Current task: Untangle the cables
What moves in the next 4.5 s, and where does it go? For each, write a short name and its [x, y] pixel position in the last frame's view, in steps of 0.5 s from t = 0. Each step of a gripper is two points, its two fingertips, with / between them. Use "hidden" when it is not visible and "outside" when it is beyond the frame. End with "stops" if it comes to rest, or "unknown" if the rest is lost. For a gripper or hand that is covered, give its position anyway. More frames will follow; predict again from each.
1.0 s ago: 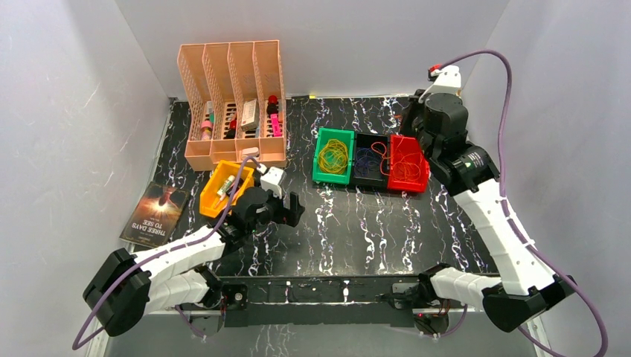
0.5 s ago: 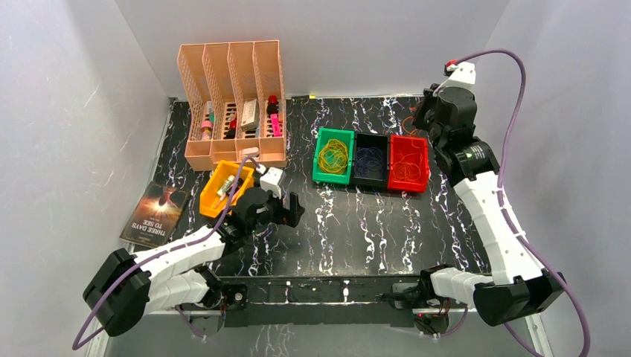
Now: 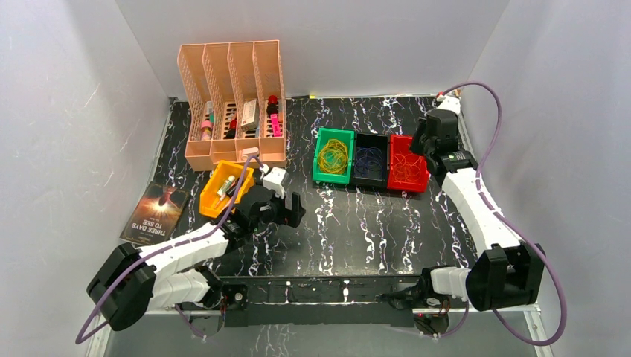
robot's left gripper: [281, 201]/[305, 210] [281, 200]/[306, 208] [280, 202]/[306, 210] [280, 203]/[305, 211] [279, 203]/[305, 211] [278, 203]/[304, 210] [277, 201]/[303, 207] [266, 192]/[295, 197] [247, 183]/[279, 186] [232, 193]/[263, 191]
robot's right gripper: [416, 140]/[416, 140] [421, 130]/[421, 130] [415, 139]/[415, 139] [407, 152]/[407, 152] [401, 163]/[401, 163] [400, 157]/[404, 158] [404, 142]/[411, 145] [391, 141]/[402, 144] [368, 176]/[390, 173] [378, 178]/[402, 179]

